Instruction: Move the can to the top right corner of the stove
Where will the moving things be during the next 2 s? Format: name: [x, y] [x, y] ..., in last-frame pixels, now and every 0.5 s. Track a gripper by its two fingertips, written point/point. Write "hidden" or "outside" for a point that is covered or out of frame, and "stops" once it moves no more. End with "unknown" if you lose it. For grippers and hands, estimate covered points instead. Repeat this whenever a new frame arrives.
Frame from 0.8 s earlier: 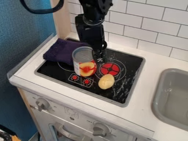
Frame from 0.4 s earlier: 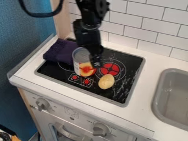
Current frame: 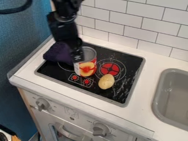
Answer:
peach can: [85, 62] [85, 62] [85, 61] [93, 60] [109, 58]
black robot gripper: [78, 62]/[77, 59] [62, 71]/[61, 68] [67, 72]/[66, 69] [81, 71]/[80, 68] [99, 69]/[98, 67]

